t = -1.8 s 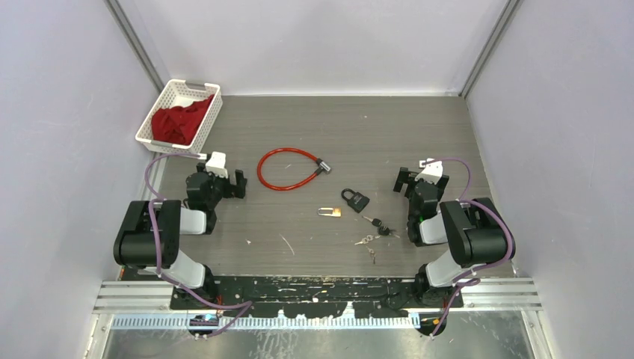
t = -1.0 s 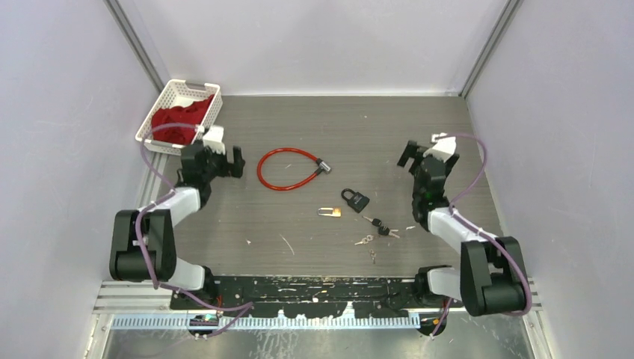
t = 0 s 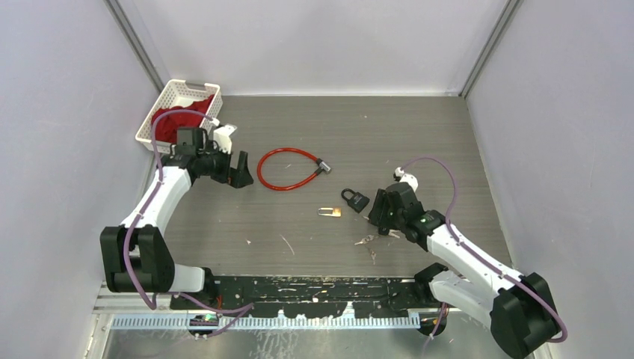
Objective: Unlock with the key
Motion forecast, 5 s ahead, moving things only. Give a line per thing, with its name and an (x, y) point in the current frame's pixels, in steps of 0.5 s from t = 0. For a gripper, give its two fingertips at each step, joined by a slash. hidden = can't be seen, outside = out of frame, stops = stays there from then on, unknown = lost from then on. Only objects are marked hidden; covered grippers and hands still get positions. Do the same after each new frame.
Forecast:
bunch of black-headed keys: (381, 227) (383, 230) (383, 231) (383, 231) (382, 231) (380, 230) (379, 229) (379, 230) (379, 231) (370, 219) (342, 205)
robot's left gripper: (231, 172)/(253, 180) (237, 175)/(257, 184) (238, 174)/(258, 184) (238, 174)/(258, 183) (241, 174)/(260, 184) (242, 174)/(261, 184) (249, 181)/(264, 196) (249, 182)/(264, 198) (249, 180)/(264, 196) (250, 180)/(265, 195) (261, 179)/(267, 207)
robot's right gripper: (370, 216)/(387, 219) (369, 224)/(383, 226) (373, 214)/(386, 215) (375, 220)/(388, 221) (375, 220)/(383, 221) (375, 218)/(381, 219) (368, 206)/(380, 206) (373, 221)/(386, 222) (373, 219)/(381, 220) (370, 211)/(378, 211) (338, 198)/(345, 198)

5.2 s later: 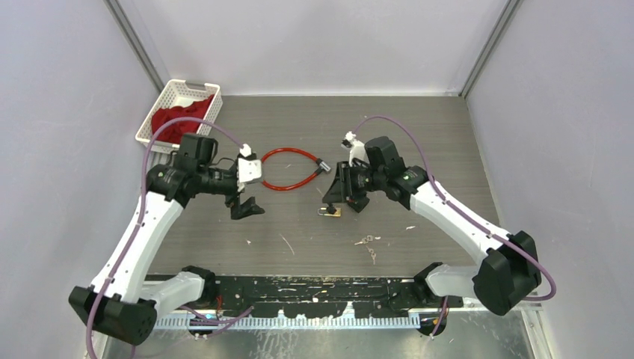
bunch of black-headed keys: (329, 203) (299, 220) (287, 223) (287, 224) (287, 220) (294, 212) (298, 203) (299, 203) (309, 203) (356, 196) (404, 190)
robot's left gripper: (262, 177)/(265, 210) (269, 187)/(266, 225) (275, 208)/(271, 226) (276, 213)/(275, 219) (276, 213)/(276, 214) (285, 196)/(285, 197) (286, 190)/(286, 191) (286, 184)/(282, 201) (278, 185)/(276, 219) (303, 193)/(292, 224) (344, 192)/(329, 217)
robot's right gripper: (324, 200)/(330, 199) (294, 217)/(297, 215) (282, 219)/(284, 217) (281, 220)/(283, 218) (276, 213)/(282, 210) (283, 205)/(286, 205) (294, 201)/(294, 201) (295, 201)/(295, 201) (305, 202)/(305, 202) (377, 175)/(378, 176) (402, 182)/(403, 183)

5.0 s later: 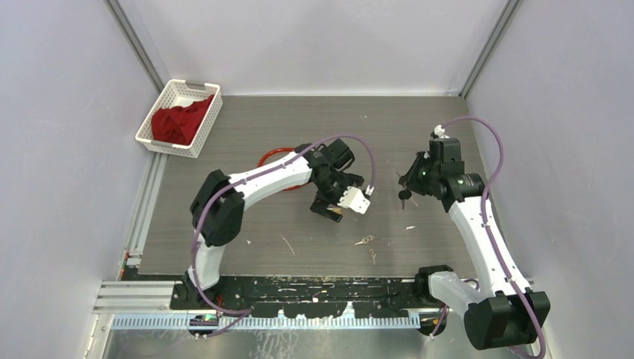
black padlock: hidden (356, 200) (356, 200) (356, 200) (335, 196) (314, 191) (294, 192) (277, 219) (276, 220) hidden hidden
bunch of black-headed keys: (404, 189) (405, 192) (404, 195) (404, 195) (389, 189) (373, 182) (360, 176) (366, 176) (370, 175) stops
robot's left gripper: (344, 192)/(329, 217) (366, 190)/(350, 213) (368, 194)/(354, 214) (363, 198)/(355, 207) (331, 181)/(324, 195) (303, 179)/(299, 197) (303, 185)/(299, 203) (281, 218)/(279, 231) (284, 214)/(281, 228) (288, 200)/(281, 228) (262, 217)/(252, 242)
robot's right gripper: (402, 182)/(403, 183) (404, 186)/(405, 187) (404, 190)/(405, 190) (405, 189)/(406, 190) (394, 182)/(395, 183) (360, 171)/(361, 171) (356, 170)/(357, 170) (363, 171)/(364, 171) (369, 169)/(370, 169) stops

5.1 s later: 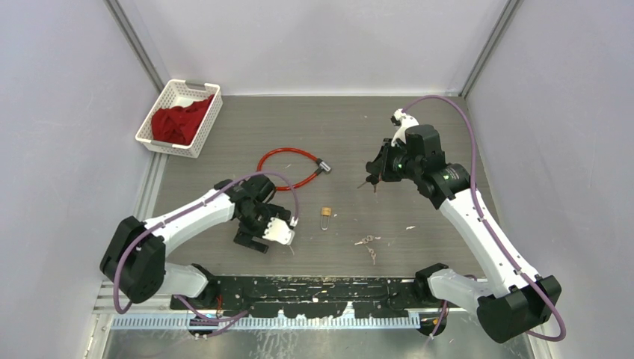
robot's left gripper: (263, 220)/(252, 244) (274, 212)/(268, 225) (273, 212)/(268, 222) (270, 218)/(267, 226) (268, 220)/(267, 221) (271, 216)/(271, 217) (269, 216)/(268, 217) (258, 217)/(257, 218) (271, 211)/(262, 220) (282, 203)/(260, 225) (270, 206)/(245, 223)

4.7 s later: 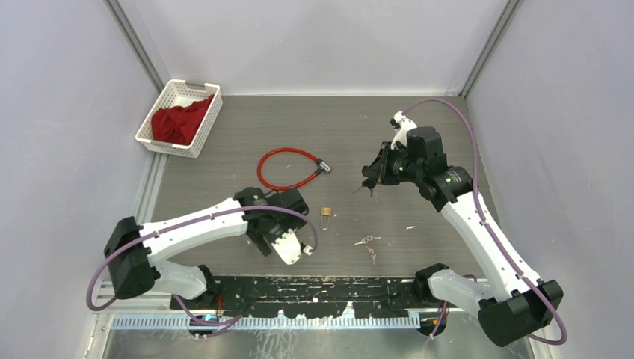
bunch of black-headed keys: (369, 178) (370, 180) (371, 180) (371, 180) (371, 180) (357, 183) (339, 188) (321, 193) (312, 190) (304, 189) (301, 188)
robot's left gripper: (281, 204)/(257, 225) (277, 208)/(252, 222) (282, 214)/(259, 224) (280, 215)/(265, 221) (275, 215)/(268, 219) (293, 175)/(290, 183) (274, 172)/(274, 177) (271, 176)/(269, 181) stops
robot's right gripper: (366, 173)/(367, 173) (368, 175)/(369, 175) (369, 175)/(370, 175) (369, 174)/(370, 174) (369, 174)/(370, 174) (364, 169)/(365, 169) (334, 168)/(334, 167) (319, 190)/(320, 189) (311, 186)/(312, 185) (304, 187)/(304, 186) (300, 186)/(300, 185)

